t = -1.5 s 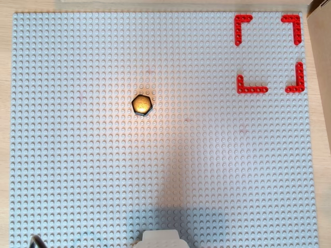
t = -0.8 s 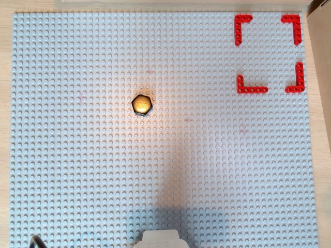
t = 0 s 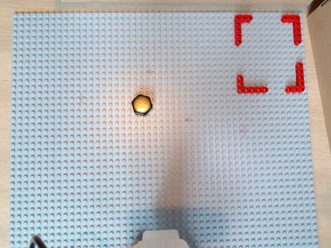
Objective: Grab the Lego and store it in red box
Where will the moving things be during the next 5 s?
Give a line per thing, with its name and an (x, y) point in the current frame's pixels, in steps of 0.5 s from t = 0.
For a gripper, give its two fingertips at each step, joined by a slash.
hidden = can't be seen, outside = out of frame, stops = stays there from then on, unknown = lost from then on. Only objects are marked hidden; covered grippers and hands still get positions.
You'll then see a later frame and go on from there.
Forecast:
white robot gripper: outside outside outside (147, 219)/(171, 218) (122, 150)/(137, 145) (117, 117)/(132, 112) (127, 106)/(148, 98) (133, 104)/(158, 97) (132, 107)/(157, 100) (130, 107)/(155, 99) (131, 105)/(154, 98)

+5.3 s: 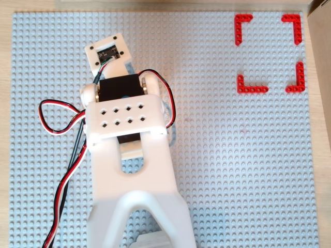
white robot gripper: (131, 105)/(154, 98) (132, 107)/(153, 100) (133, 109)/(152, 102) (205, 107)/(227, 106) (259, 91)/(281, 95) (263, 62)/(283, 65) (261, 58)/(279, 63) (262, 61)/(280, 67) (260, 60)/(283, 66) (263, 63)/(289, 69) (240, 96)/(264, 102)

